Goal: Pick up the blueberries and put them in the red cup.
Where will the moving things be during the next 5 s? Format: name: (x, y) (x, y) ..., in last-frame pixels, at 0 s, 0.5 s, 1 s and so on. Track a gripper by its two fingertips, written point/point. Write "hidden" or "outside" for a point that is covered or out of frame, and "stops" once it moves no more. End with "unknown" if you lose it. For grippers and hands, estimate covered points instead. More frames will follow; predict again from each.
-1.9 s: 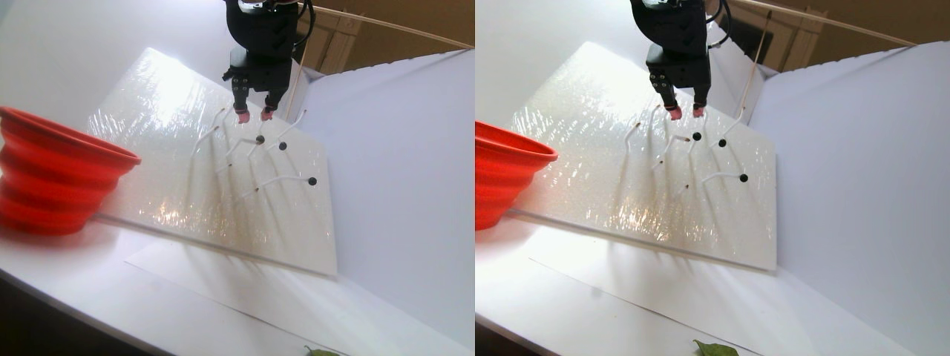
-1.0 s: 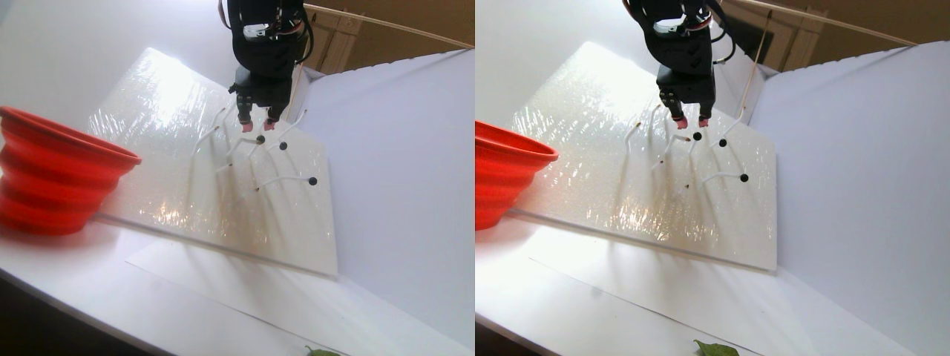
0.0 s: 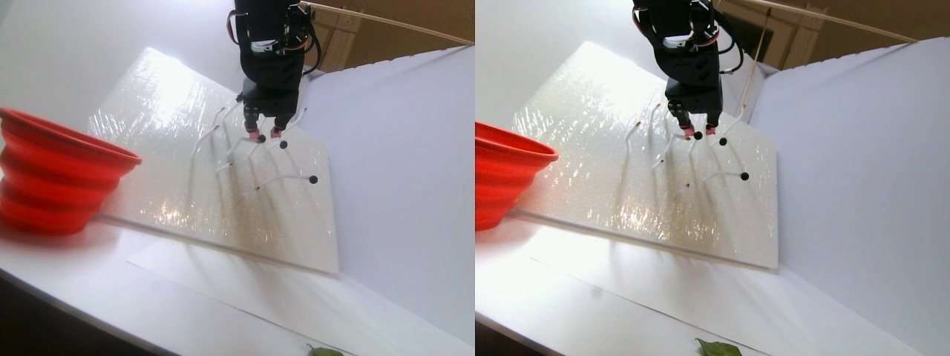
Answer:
dark blueberry: (261, 139) (260, 136) (260, 136) (260, 136) (260, 136) (260, 136) (260, 136) (259, 136) (257, 136) (256, 135) (245, 129)
black gripper with pink fingertips: (254, 139)/(276, 138) (249, 139)/(271, 138) (248, 138)/(269, 137) (248, 141)/(269, 139) (248, 145)/(269, 144) (248, 144)/(269, 142) (250, 142)/(268, 141) (251, 141)/(267, 139) (249, 139)/(266, 137) (247, 137)/(264, 135) (237, 132)/(253, 130)

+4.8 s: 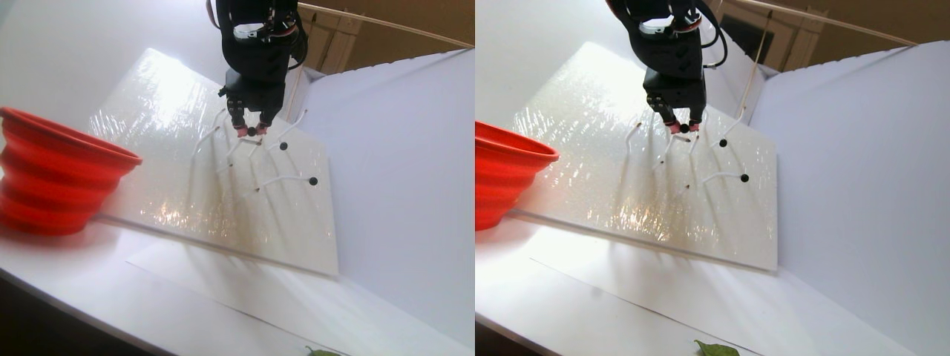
dark blueberry: (251, 132) (235, 124) (216, 115) (193, 107) (168, 103) (142, 101) (131, 101) hidden hidden hidden hidden
black gripper with pink fingertips: (243, 135)/(260, 133) (227, 127)/(244, 125) (207, 118)/(226, 117) (184, 109)/(203, 110) (159, 104)/(179, 107) (132, 101)/(154, 105) (118, 101)/(145, 106) (123, 96)/(155, 101) (157, 98)/(188, 103) (184, 100)/(212, 103) (206, 95)/(234, 96)

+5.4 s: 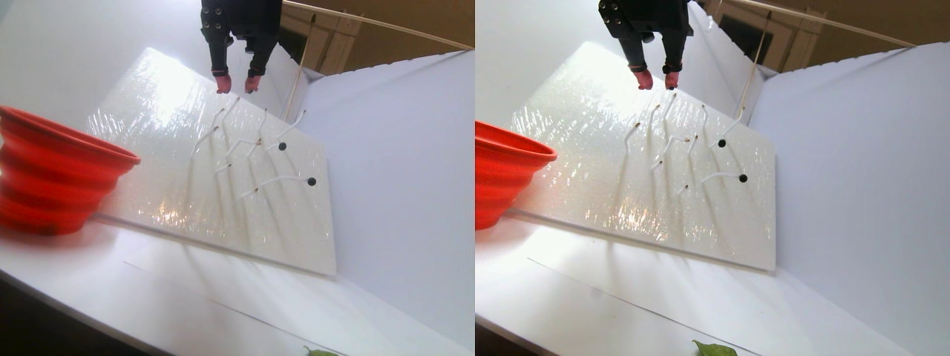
black gripper with pink fingertips: (224, 90)/(251, 90) (237, 99)/(263, 98) (250, 107)/(276, 105) (258, 114)/(282, 113) (264, 120)/(287, 118) (270, 125)/(292, 122) (270, 132)/(292, 129) (272, 135)/(292, 132) stops

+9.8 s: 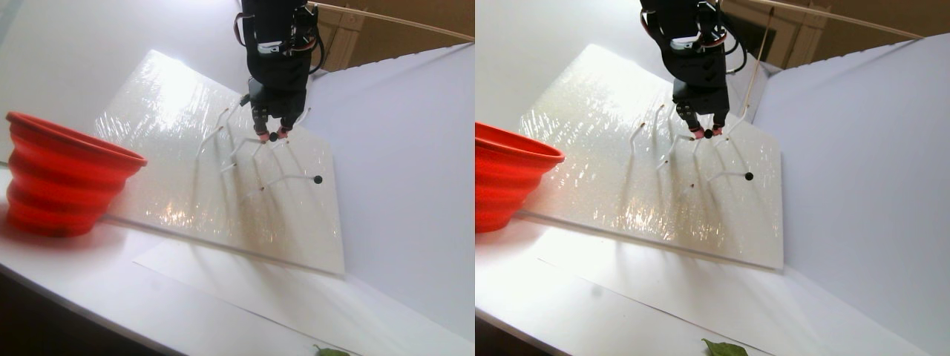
dark blueberry: (273, 136) (261, 126) (242, 116) (213, 106) (184, 97) (157, 91) (137, 88) hidden hidden hidden hidden
black gripper with pink fingertips: (264, 139)/(282, 136) (252, 129)/(272, 126) (232, 117)/(252, 114) (202, 107)/(224, 106) (172, 97)/(197, 98) (144, 91)/(171, 94) (121, 87)/(151, 92) (119, 87)/(157, 92) (153, 92)/(187, 95) (192, 96)/(223, 96) (215, 100)/(246, 98)

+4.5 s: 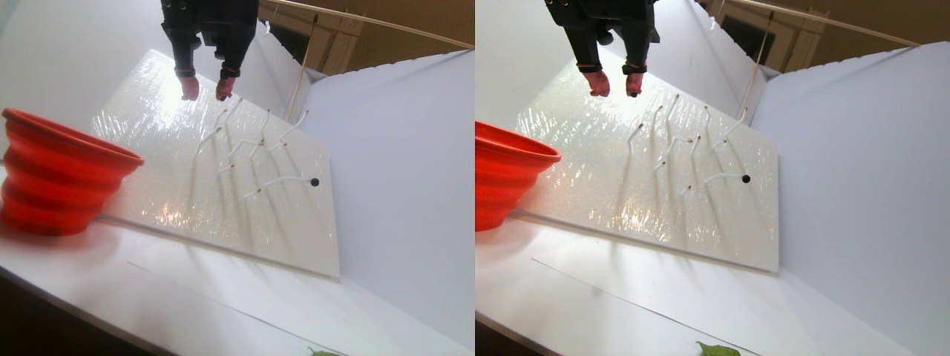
black gripper with pink fingertips: (192, 96)/(223, 96) (215, 100)/(246, 98) (239, 104)/(268, 100) (259, 111)/(287, 105) (271, 123)/(297, 117) (281, 135)/(306, 128) (289, 145)/(313, 138) (297, 155)/(321, 148) (303, 162)/(327, 155) (308, 169)/(331, 161) (309, 175)/(331, 166)

